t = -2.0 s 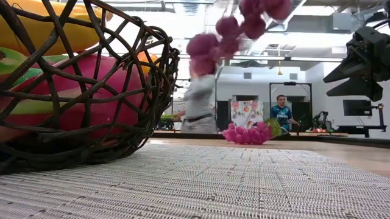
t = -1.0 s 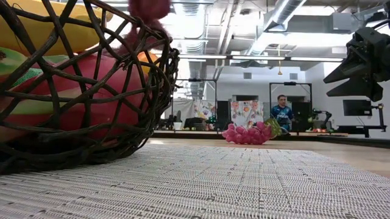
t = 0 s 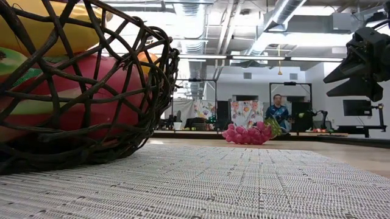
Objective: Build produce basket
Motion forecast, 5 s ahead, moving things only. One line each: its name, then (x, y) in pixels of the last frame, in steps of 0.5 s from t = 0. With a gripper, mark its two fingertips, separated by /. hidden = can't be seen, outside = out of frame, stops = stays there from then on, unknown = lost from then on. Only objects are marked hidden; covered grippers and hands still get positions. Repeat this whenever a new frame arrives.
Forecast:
purple onion: hidden (97, 2) (104, 7) (112, 14) (121, 21) stops
robot's left gripper: outside outside outside outside outside (250, 2)/outside (261, 102)/(268, 106) (255, 131)/(263, 136) (257, 132)/(261, 133) (264, 116)/(264, 116) (260, 55)/(260, 55)

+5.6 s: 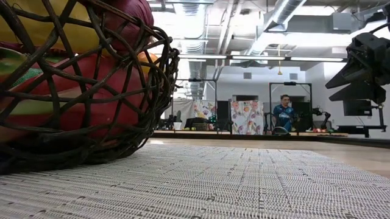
robot's left gripper: outside outside outside (17, 2)/outside outside outside outside outside outside (104, 15)/outside (101, 28)/(89, 12)
robot's right gripper: (324, 87)/(329, 99) (324, 86)/(329, 99) (324, 86)/(329, 99) (324, 86)/(329, 99) (322, 85)/(328, 98) (322, 84)/(327, 97) (322, 12)/(312, 34) outside/(319, 5) outside/(314, 14) (327, 1)/(311, 22) (313, 35)/(300, 52)

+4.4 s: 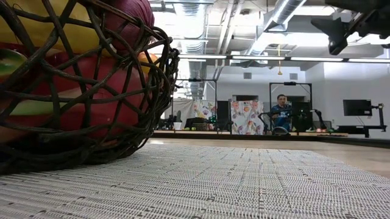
robot's left gripper: (105, 8)/outside (102, 25)/(92, 10) (104, 47)/(95, 35) (107, 56)/(102, 46) stops
robot's right gripper: (324, 1)/(310, 23) (315, 30)/(301, 47) (314, 47)/(301, 60) stops

